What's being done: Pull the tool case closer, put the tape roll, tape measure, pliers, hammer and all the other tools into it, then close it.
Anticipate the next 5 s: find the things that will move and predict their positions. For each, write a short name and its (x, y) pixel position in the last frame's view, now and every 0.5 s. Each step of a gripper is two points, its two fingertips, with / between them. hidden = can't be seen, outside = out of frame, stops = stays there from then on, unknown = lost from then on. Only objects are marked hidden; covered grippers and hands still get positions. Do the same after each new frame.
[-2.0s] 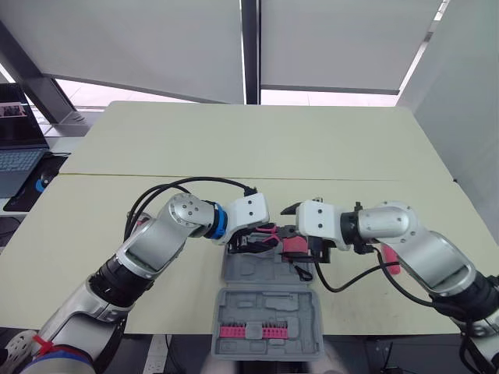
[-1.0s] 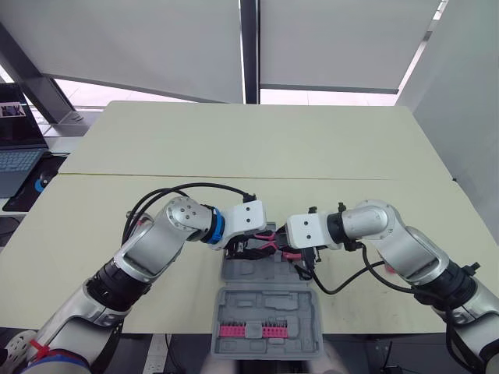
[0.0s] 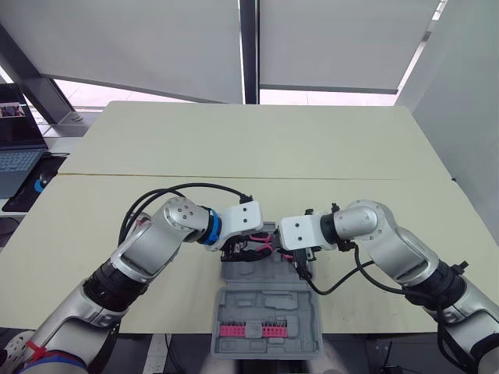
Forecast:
pink and black pliers: (260, 244) (262, 245) (266, 239) (263, 249) (258, 263) (254, 266) stops
left gripper: (269, 235)/(271, 252) (260, 226)/(262, 258) (228, 229)/(229, 269) (212, 233)/(213, 274) (202, 236)/(202, 277) (204, 235)/(206, 277) (206, 232)/(208, 273) (209, 235)/(212, 275) (203, 240)/(208, 277) (192, 246)/(200, 277) (194, 282)/(196, 290)
right gripper: (273, 236)/(275, 247) (279, 239)/(280, 248) (286, 232)/(286, 243) (280, 242)/(281, 252) (271, 257)/(272, 265) (267, 261)/(267, 270) (260, 262)/(261, 267) (249, 256)/(250, 260) (258, 251)/(259, 255) (273, 240)/(274, 244) (324, 270)/(323, 272)

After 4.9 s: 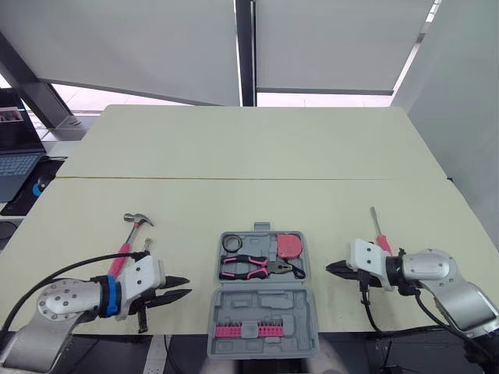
grey tool case: (267, 293) (267, 293) (264, 289) (262, 267) (264, 260) (264, 259) stops
pink and black pliers: (254, 267) (254, 267) (257, 263) (256, 243) (258, 237) (258, 236) (256, 238) (256, 238) (256, 238) (257, 238) (261, 238)
black tape roll: (232, 243) (232, 243) (235, 239) (236, 221) (238, 215) (237, 214) (235, 218) (235, 218) (235, 218) (237, 218) (240, 217)
pink tape measure: (290, 246) (290, 246) (291, 243) (290, 227) (291, 220) (290, 219) (288, 220) (288, 220) (288, 220) (289, 220) (292, 221)
left gripper: (190, 280)/(193, 290) (211, 289)/(212, 291) (224, 278)/(225, 280) (225, 256)/(226, 257) (228, 249)/(229, 251) (227, 248)/(229, 250) (201, 247)/(202, 249) (102, 219)/(109, 223) (21, 277)/(61, 282) (39, 270)/(78, 275) (72, 263)/(111, 265)
right gripper: (327, 266)/(326, 269) (314, 282)/(313, 284) (303, 278)/(302, 280) (299, 259)/(299, 262) (300, 253)/(299, 255) (300, 251)/(299, 253) (320, 244)/(319, 246) (386, 232)/(385, 235) (426, 256)/(415, 271) (389, 229)/(376, 262) (296, 206)/(299, 252)

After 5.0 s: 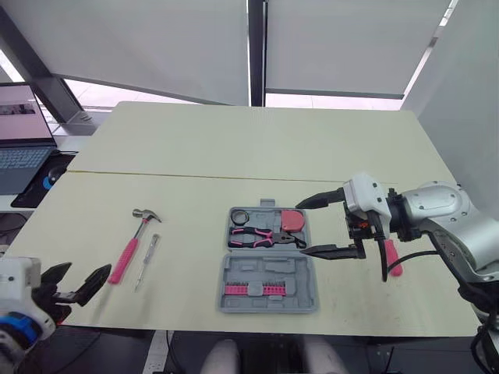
clear tester screwdriver: (147, 262) (147, 262) (147, 262) (149, 261) (175, 259) (185, 260) (184, 263) (186, 263) (185, 264) stops
left gripper: (72, 263)/(111, 265) (125, 248)/(163, 245) (139, 252)/(174, 250) (147, 251)/(159, 250) (173, 248)/(184, 248) (182, 250)/(194, 249) (174, 244)/(193, 245) (153, 213)/(184, 217) (165, 245)/(191, 223) (173, 250)/(197, 247) (178, 257)/(187, 256)
right gripper: (296, 206)/(299, 252) (293, 215)/(298, 259) (292, 217)/(296, 261) (293, 218)/(297, 263) (293, 219)/(297, 264) (293, 221)/(297, 266) (293, 223)/(297, 268) (292, 226)/(293, 271) (286, 235)/(284, 281) (285, 238)/(283, 285) (287, 239)/(286, 287)

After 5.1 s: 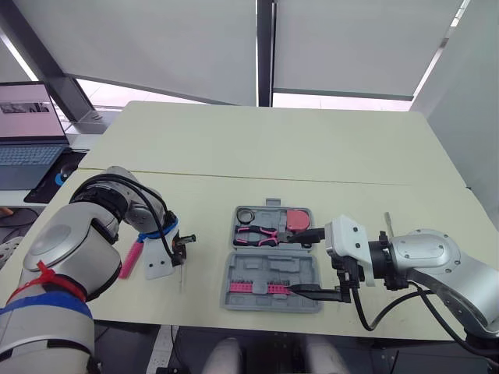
clear tester screwdriver: (182, 263) (181, 242) (191, 247) (189, 246) (187, 245) (184, 248) (182, 251) (186, 248) (186, 248) (206, 243) (226, 238)
left gripper: (179, 258)/(185, 258) (179, 241)/(186, 238) (191, 249)/(196, 243) (185, 245)/(189, 252) (183, 248)/(190, 250) (176, 247)/(195, 252) (168, 246)/(200, 254) (172, 243)/(203, 250) (175, 242)/(202, 252) (200, 238)/(218, 248) (224, 234)/(234, 244)
right gripper: (287, 239)/(286, 288) (281, 239)/(279, 288) (275, 238)/(273, 285) (275, 238)/(273, 284) (275, 235)/(271, 280) (276, 236)/(272, 281) (277, 238)/(274, 283) (277, 235)/(274, 280) (273, 233)/(270, 278) (288, 228)/(285, 272) (302, 224)/(300, 267)

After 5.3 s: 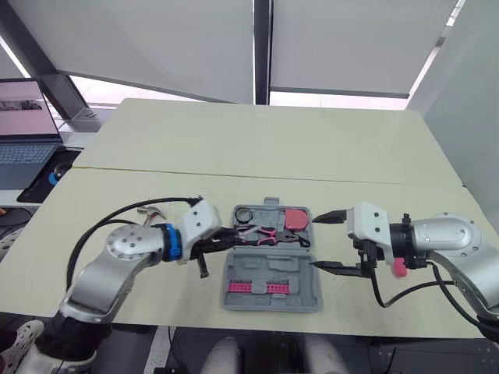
clear tester screwdriver: (239, 235) (253, 252) (260, 257) stops
left gripper: (239, 231)/(243, 242) (254, 249)/(257, 256) (259, 255)/(260, 261) (258, 255)/(260, 260) (257, 256)/(259, 259) (257, 256)/(259, 259) (227, 238)/(230, 241) (198, 221)/(201, 223) (169, 203)/(172, 205) (75, 269)/(94, 272) (53, 275)/(84, 278)
right gripper: (311, 221)/(309, 263) (313, 230)/(310, 271) (313, 231)/(311, 273) (313, 232)/(311, 273) (313, 232)/(311, 273) (313, 232)/(310, 273) (325, 220)/(318, 259) (338, 209)/(326, 244) (350, 197)/(334, 230) (419, 242)/(396, 267) (404, 231)/(385, 258)

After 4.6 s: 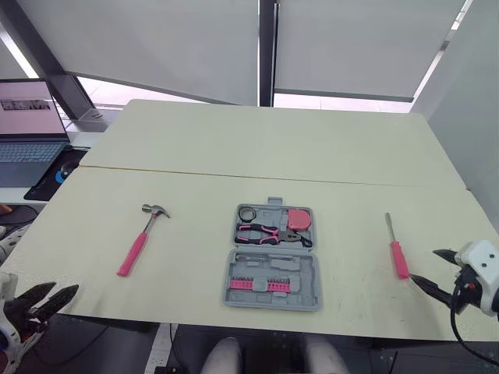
pink-handled hammer: (142, 238) (137, 242) (142, 239) (143, 238) (143, 238) (147, 239) (171, 231) (205, 242) (241, 258) (272, 270) (276, 267)
left gripper: (56, 283)/(79, 285) (52, 273)/(85, 277) (73, 256)/(110, 258) (104, 240)/(135, 242) (136, 226)/(159, 228) (154, 221)/(159, 224) (184, 214)/(189, 219) (220, 229)/(224, 235) (258, 250)/(261, 257) (290, 266)/(293, 274) (296, 265)/(299, 270)
right gripper: (433, 251)/(409, 274) (397, 226)/(379, 254) (314, 204)/(313, 243) (296, 204)/(297, 246) (298, 210)/(296, 252) (299, 216)/(296, 257) (323, 210)/(317, 249) (332, 216)/(327, 255) (339, 225)/(334, 265) (345, 232)/(340, 272) (344, 235)/(340, 274)

